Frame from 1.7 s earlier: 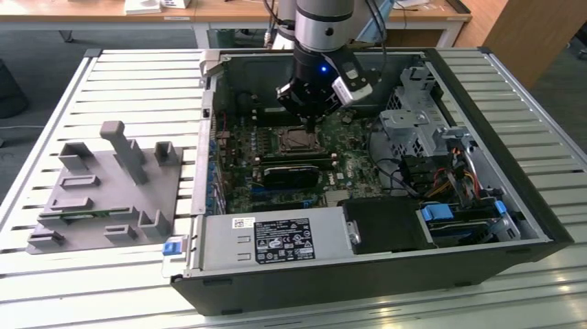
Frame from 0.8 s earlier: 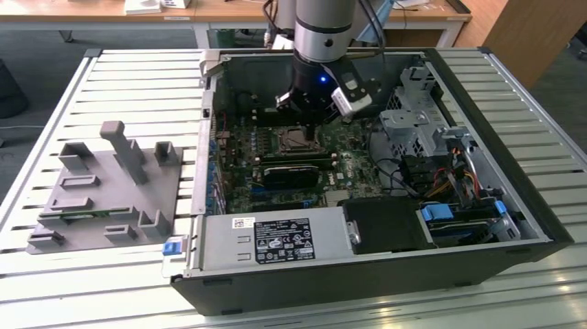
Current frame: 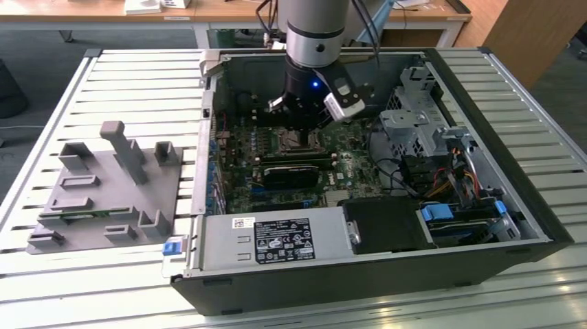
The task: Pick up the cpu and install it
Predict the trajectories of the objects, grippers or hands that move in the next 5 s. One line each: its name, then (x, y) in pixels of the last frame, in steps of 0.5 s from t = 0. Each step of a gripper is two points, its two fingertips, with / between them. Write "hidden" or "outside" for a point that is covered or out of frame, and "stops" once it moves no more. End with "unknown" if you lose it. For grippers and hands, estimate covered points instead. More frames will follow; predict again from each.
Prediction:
gripper: (302, 147)/(302, 147) (298, 149)/(298, 149) (298, 152)/(297, 152) (297, 148)/(296, 148) (295, 150)/(295, 150) (293, 153)/(293, 153) (290, 154)/(289, 154) (289, 155)/(289, 155) stops

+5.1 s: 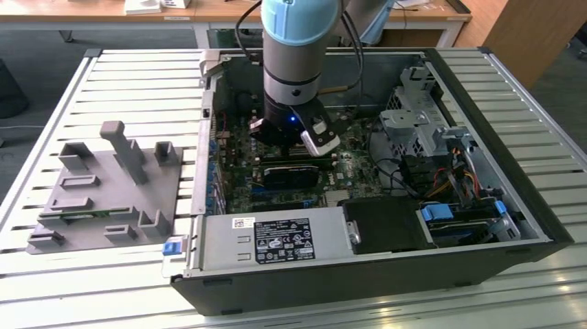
gripper: (285, 157)/(285, 157) (283, 157)/(282, 157) (282, 156)/(282, 156) (281, 156)/(281, 156) (280, 156)/(279, 156) (279, 156)/(279, 156) (279, 155)/(279, 155) (278, 154)/(278, 154) (278, 154)/(277, 154) (278, 152)/(277, 152) (278, 146)/(277, 146)

